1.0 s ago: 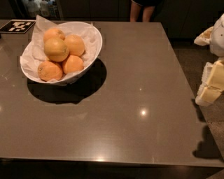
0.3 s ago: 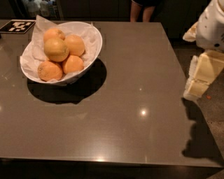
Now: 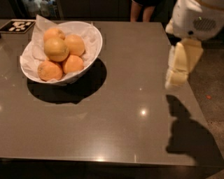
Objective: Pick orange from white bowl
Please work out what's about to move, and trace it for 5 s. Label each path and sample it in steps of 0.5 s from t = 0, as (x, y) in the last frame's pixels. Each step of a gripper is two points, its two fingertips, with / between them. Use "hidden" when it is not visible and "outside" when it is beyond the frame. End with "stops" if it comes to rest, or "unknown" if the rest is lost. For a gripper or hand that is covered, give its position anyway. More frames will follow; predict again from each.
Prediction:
robot gripper with tan fingers: (172, 87)/(168, 31) (156, 79)/(154, 24) (134, 72)/(134, 19) (107, 66)/(107, 16) (91, 63)/(91, 14) (82, 61)/(82, 14) (70, 58)/(70, 14) (62, 56)/(60, 18) (56, 55)/(54, 22) (56, 53)/(54, 22) (56, 53)/(54, 24)

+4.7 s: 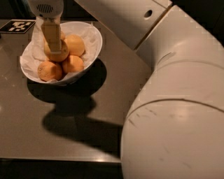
yellowish orange: (56, 50) (56, 50) (56, 50) (56, 50) (56, 50) (56, 50) (56, 49) (56, 48) (54, 45) (51, 43) (46, 42)
robot gripper with tan fingers: (56, 53)/(54, 23) (57, 53)/(54, 25) (57, 55)/(54, 27) (57, 57)/(55, 31) (61, 60)/(57, 38) (61, 60)/(58, 40) (61, 59)/(58, 40) (60, 59)/(58, 39) (59, 56)/(57, 36) (57, 55)/(55, 33) (53, 55)/(53, 32)

